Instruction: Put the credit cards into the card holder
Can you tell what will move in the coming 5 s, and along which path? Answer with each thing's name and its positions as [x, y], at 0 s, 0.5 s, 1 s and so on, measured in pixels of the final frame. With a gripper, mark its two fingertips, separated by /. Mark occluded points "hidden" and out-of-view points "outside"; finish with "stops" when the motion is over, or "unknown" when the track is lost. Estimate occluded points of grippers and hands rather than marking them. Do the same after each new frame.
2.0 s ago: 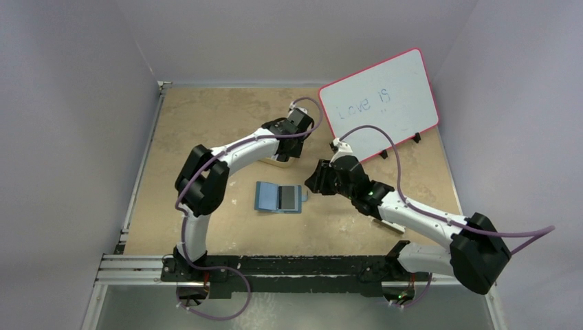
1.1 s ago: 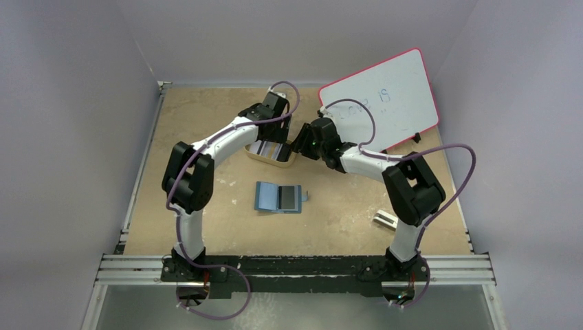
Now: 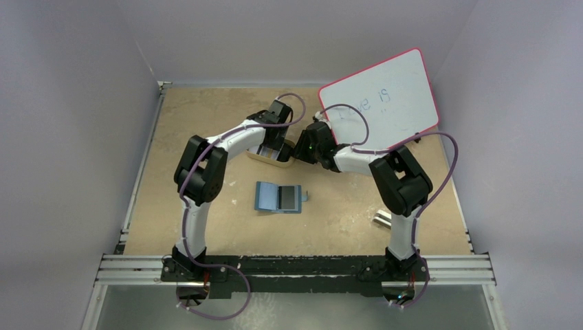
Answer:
robot's left gripper: [262, 143]/[274, 147] [266, 143]/[268, 144] [266, 141]/[267, 142] [262, 138]/[267, 140] [259, 140]/[274, 146] [261, 144]/[277, 150] [270, 147]/[277, 149] [274, 148]/[278, 149] [275, 145]/[276, 145] [265, 132]/[266, 132] [259, 131]/[269, 134]

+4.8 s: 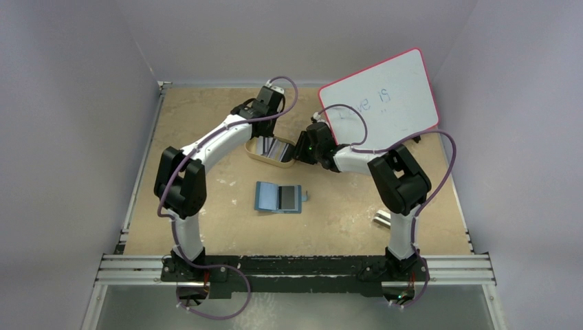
robot's left gripper: [263, 131]/[264, 131] [258, 137]/[272, 142] [260, 144]/[274, 147] [265, 146]/[275, 147] [271, 147]/[276, 148] [274, 148]/[276, 148] [275, 144]/[276, 144] [272, 137]/[272, 137] [264, 141]/[277, 145] [259, 150]/[272, 151] [260, 146]/[270, 145]
robot's right gripper: [291, 155]/[297, 157] [290, 155]/[297, 156] [290, 155]/[296, 156] [290, 155]/[296, 156] [290, 155]/[296, 157] [290, 155]/[296, 157] [290, 155]/[296, 157] [291, 155]/[295, 156] [291, 155]/[295, 156] [290, 151]/[299, 153] [287, 140]/[290, 141]

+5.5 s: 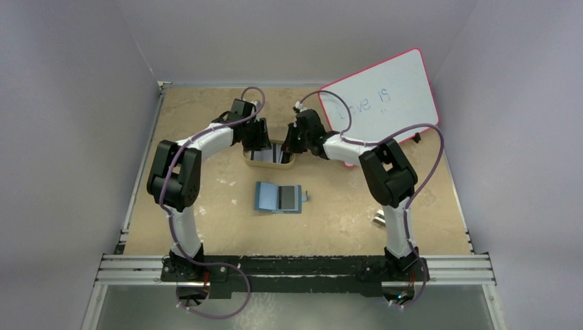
robot's left gripper: [262, 149]/[271, 147] [265, 147]/[274, 146] [267, 147]/[275, 145] [259, 149]/[268, 147] [261, 148]/[269, 146] [264, 147]/[270, 146] [265, 148]/[270, 146] [267, 148]/[271, 146] [270, 146]/[273, 144] [277, 143]/[280, 140] [266, 153]/[271, 150]

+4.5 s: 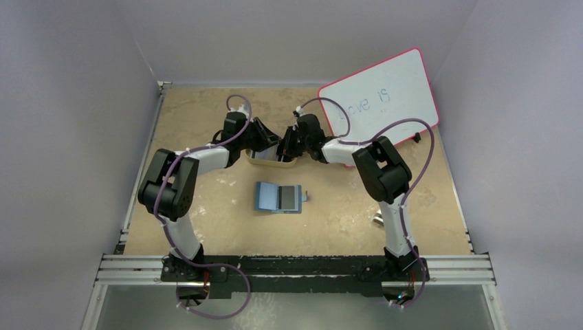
grey credit card with black stripe: [268, 151] [266, 150] [266, 150] [266, 150] [266, 150] [266, 150] [267, 150] [268, 145] [273, 142] [282, 143] [283, 147]
robot's left gripper: [277, 141]/[280, 138] [269, 151]/[274, 149] [264, 153]/[265, 153] [261, 149]/[262, 148] [259, 149]/[265, 148] [261, 150]/[267, 149] [264, 148]/[269, 147] [267, 147]/[268, 147] [271, 137]/[271, 137] [278, 140]/[278, 140] [279, 140]/[279, 140]
robot's right gripper: [276, 152]/[276, 152] [275, 154]/[275, 154] [275, 154]/[275, 154] [279, 148]/[282, 148] [278, 150]/[280, 150] [276, 150]/[277, 150] [275, 150]/[276, 150] [275, 150]/[276, 150] [287, 132]/[292, 132] [290, 137]/[293, 137] [290, 137]/[290, 137]

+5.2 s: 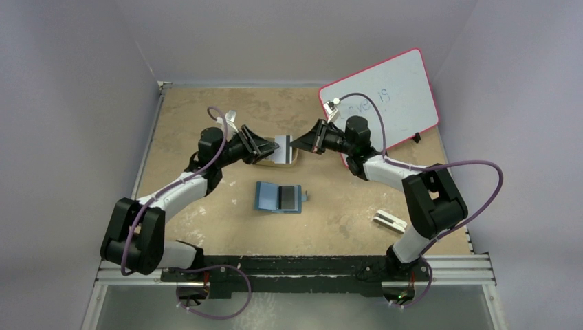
grey credit card with black stripe: [283, 149] [290, 172] [286, 191] [285, 196] [285, 196] [286, 195] [284, 197] [280, 198] stops
robot's left gripper: [275, 149]/[278, 145] [257, 171]/[263, 168] [255, 190]/[260, 188] [253, 198]/[257, 196] [256, 200]/[258, 200] [257, 201]/[259, 200] [258, 202]/[260, 201] [259, 202]/[261, 201] [260, 202]/[262, 202] [261, 202]/[263, 202] [262, 198]/[264, 197]
robot's right gripper: [291, 143]/[291, 143] [295, 169]/[295, 169] [288, 187]/[288, 187] [288, 189]/[288, 189] [290, 190]/[290, 190] [290, 188]/[290, 188] [289, 191]/[289, 191] [285, 191]/[285, 191] [278, 194]/[279, 194] stops

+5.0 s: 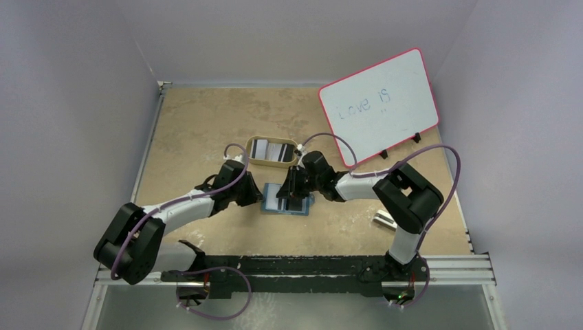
robot's left gripper: [262, 198]/[264, 198] [263, 196]/[267, 194] [267, 196]/[270, 195] [267, 197]/[269, 196] [266, 200]/[268, 199] [266, 200]/[267, 199] [267, 199]/[269, 199] [262, 198]/[265, 197] [253, 158]/[261, 156] [241, 138]/[251, 136] [233, 148]/[239, 144]
robot's right gripper: [277, 195]/[280, 195] [284, 189]/[293, 190] [292, 193]/[304, 195] [291, 193]/[304, 195] [286, 193]/[297, 195] [281, 188]/[290, 189] [278, 192]/[286, 194] [292, 191]/[298, 191] [295, 174]/[305, 174] [277, 135]/[287, 136] [268, 141]/[278, 143]

